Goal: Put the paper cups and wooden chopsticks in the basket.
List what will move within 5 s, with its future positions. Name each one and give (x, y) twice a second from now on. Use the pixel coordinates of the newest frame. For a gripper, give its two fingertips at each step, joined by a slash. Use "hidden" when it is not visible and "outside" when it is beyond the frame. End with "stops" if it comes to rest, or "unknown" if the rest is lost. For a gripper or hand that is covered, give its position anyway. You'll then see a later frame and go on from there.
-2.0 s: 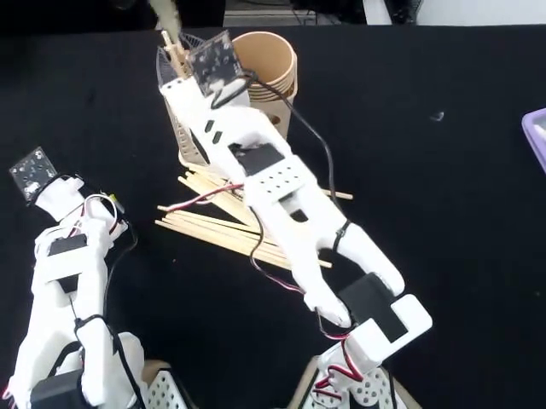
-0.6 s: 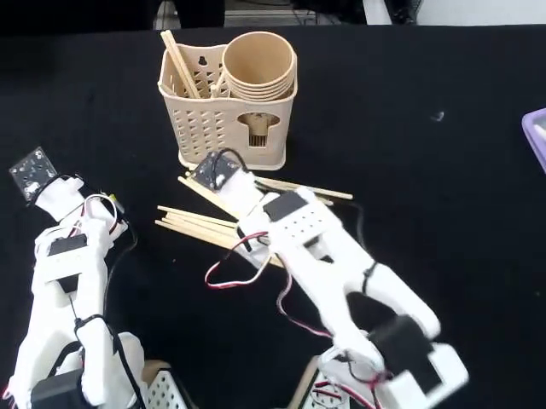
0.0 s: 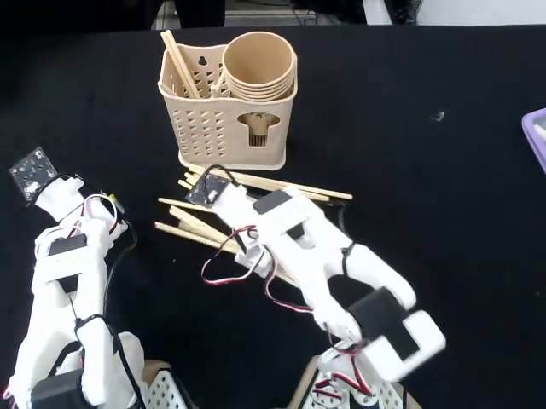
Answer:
wooden chopstick: (240, 245) (253, 261) (257, 263) (251, 269) (246, 273) (237, 280) (234, 280) (258, 276) (268, 281) (271, 280) (272, 277)
wooden chopstick: (228, 248) (241, 267) (241, 274) (237, 285) stops
wooden chopstick: (246, 257) (260, 269) (259, 272) (267, 276) (264, 276) (258, 276) (257, 273) (257, 273) (260, 277) (263, 279) (267, 279)
wooden chopstick: (231, 215) (229, 225) (230, 220) (228, 224) stops
wooden chopstick: (260, 246) (273, 254) (274, 245) (273, 249) stops
right gripper: (235, 254)/(254, 233) (254, 269)/(273, 250) (256, 273)/(271, 256) (247, 275)/(259, 261) (250, 277)/(257, 268) (250, 280)/(254, 273) (247, 278)/(251, 272) (239, 274)/(251, 258) (240, 275)/(258, 255) (253, 279)/(270, 260) (268, 284)/(284, 266)

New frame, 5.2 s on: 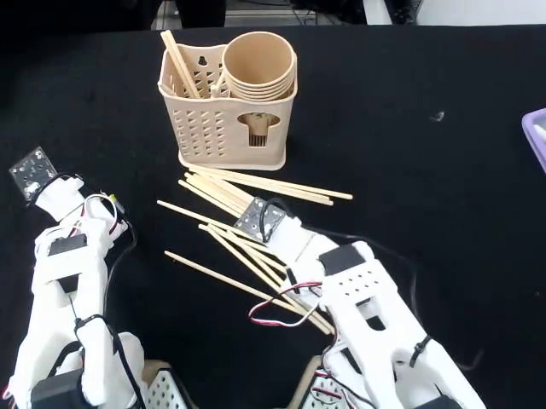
wooden chopstick: (272, 276) (272, 276) (268, 279) (270, 275) (274, 266) (254, 212) (221, 130) (187, 48) (178, 21) (191, 57) (197, 78)
right gripper: (275, 285)/(289, 268) (277, 285)/(288, 273) (276, 284)/(281, 278) (270, 278)/(275, 272) (270, 267)/(274, 261) (249, 210)/(254, 205) (214, 125)/(221, 122) (179, 40)/(187, 38) (168, 15)/(181, 11) (178, 28)/(199, 21) (196, 148)/(219, 133)

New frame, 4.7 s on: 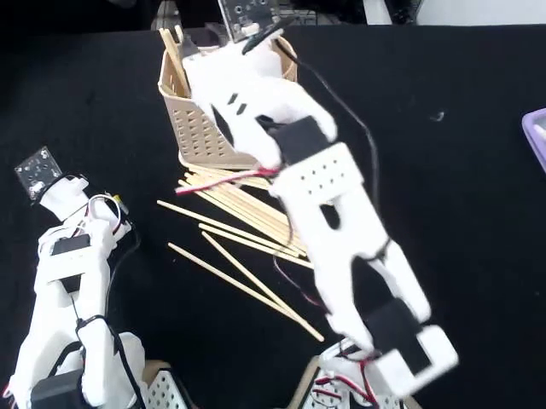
wooden chopstick: (239, 285) (239, 285) (242, 285) (245, 285) (240, 285) (234, 288) (238, 295) (228, 270) (204, 206) (181, 141) (180, 50)
wooden chopstick: (263, 286) (263, 286) (262, 287) (261, 289) (254, 289) (240, 286) (234, 287) (224, 263) (199, 197) (174, 132) (175, 45)
left gripper: (95, 238)/(102, 233) (95, 238)/(102, 233) (95, 238)/(102, 233) (95, 238)/(102, 233) (95, 238)/(102, 233) (95, 238)/(102, 233) (80, 243)/(86, 238) (59, 249)/(64, 243) (61, 248)/(66, 242) (62, 247)/(67, 241) (67, 246)/(72, 240)
right gripper: (183, 33)/(209, 24) (205, 225)/(226, 206) (220, 259)/(238, 239) (231, 279)/(243, 264) (230, 281)/(236, 273) (220, 282)/(229, 270) (212, 284)/(225, 267) (208, 266)/(216, 252) (196, 210)/(204, 200) (184, 154)/(192, 147) (171, 45)/(182, 42)

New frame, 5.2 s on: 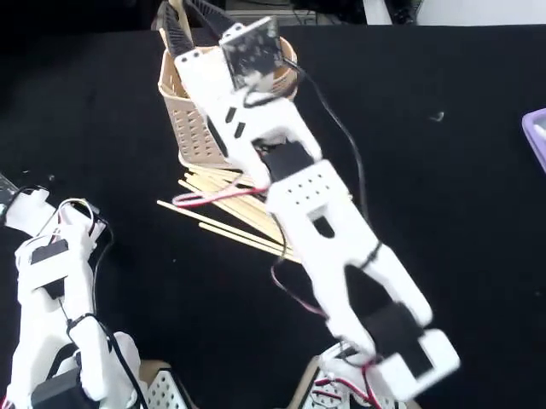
wooden chopstick: (179, 13) (180, 37) (186, 87) stops
wooden chopstick: (176, 10) (179, 34) (189, 83) stops
wooden chopstick: (228, 228) (228, 228) (228, 228) (228, 228) (228, 228) (229, 228) (228, 252) (224, 262) (224, 262) (225, 262) (235, 259)
wooden chopstick: (272, 251) (272, 251) (272, 251) (272, 251) (272, 251) (268, 258) (270, 284) (266, 299) stops
wooden chopstick: (242, 218) (242, 218) (242, 218) (242, 218) (242, 218) (235, 226) (233, 250) (229, 262) (229, 262) (230, 260) (237, 251)
wooden chopstick: (249, 216) (249, 216) (249, 216) (249, 216) (249, 216) (239, 225) (236, 248) (231, 258) (231, 258) (232, 257) (238, 249)
wooden chopstick: (250, 211) (250, 211) (250, 211) (250, 211) (250, 211) (243, 223) (244, 239) (241, 241) (241, 241) (243, 238) (248, 233)
left gripper: (69, 245)/(74, 239) (69, 245)/(74, 239) (69, 245)/(74, 239) (118, 233)/(125, 231) (114, 233)/(122, 230) (114, 233)/(122, 230) (114, 233)/(122, 229) (107, 234)/(114, 230) (79, 246)/(85, 240) stops
right gripper: (165, 1)/(177, 0) (170, 24)/(185, 16) (180, 31)/(206, 17) (279, 196)/(307, 182) (258, 250)/(285, 228) (259, 254)/(271, 242) (259, 276)/(269, 264) (250, 276)/(264, 260) (224, 250)/(243, 230) (212, 258)/(226, 239) (231, 249)/(237, 241)

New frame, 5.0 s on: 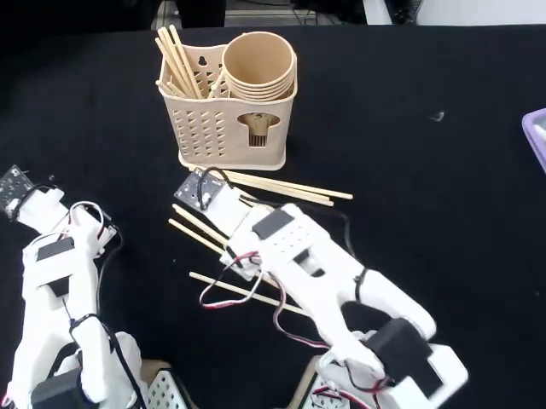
wooden chopstick: (235, 259) (235, 259) (235, 259) (235, 259) (235, 259) (235, 259) (233, 263) (231, 270) (228, 276) (237, 291) (247, 303)
wooden chopstick: (237, 251) (217, 214) (163, 103) (143, 41) (143, 30) hidden hidden hidden (191, 104) stops
wooden chopstick: (238, 249) (218, 212) (164, 102) (144, 40) (151, 27) hidden hidden hidden (205, 75) stops
right gripper: (231, 249)/(237, 241) (219, 220)/(224, 214) (179, 122)/(186, 116) (134, 37)/(142, 30) (141, 27)/(156, 12) (149, 45)/(173, 26) (164, 103)/(188, 84) (187, 183)/(208, 162) (211, 263)/(227, 241) (224, 290)/(238, 268) (234, 300)/(244, 282)

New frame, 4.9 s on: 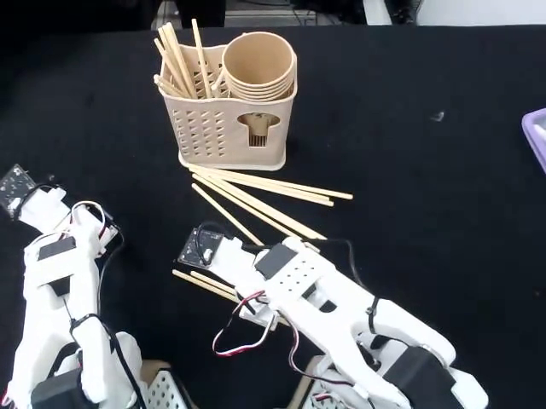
wooden chopstick: (247, 304) (247, 297) (249, 301) (249, 301) (249, 301) (252, 301) (245, 267) (232, 210) (218, 153) (205, 81) (195, 24)
wooden chopstick: (265, 305) (266, 300) (258, 285) (251, 288) (254, 292) (255, 296) (248, 264) (236, 209) (224, 155) (209, 83) (197, 26)
left gripper: (82, 245)/(88, 239) (82, 245)/(88, 239) (82, 245)/(88, 239) (78, 246)/(84, 240) (73, 248)/(79, 242) (72, 249)/(77, 243) (72, 249)/(78, 243) stops
right gripper: (233, 301)/(245, 280) (239, 297)/(243, 287) (234, 278)/(238, 271) (227, 283)/(235, 270) (231, 293)/(242, 276) (236, 298)/(244, 284) (236, 268)/(243, 258) (232, 217)/(240, 209) (228, 167)/(238, 159) (201, 80)/(212, 72) (180, 10)/(192, 3)

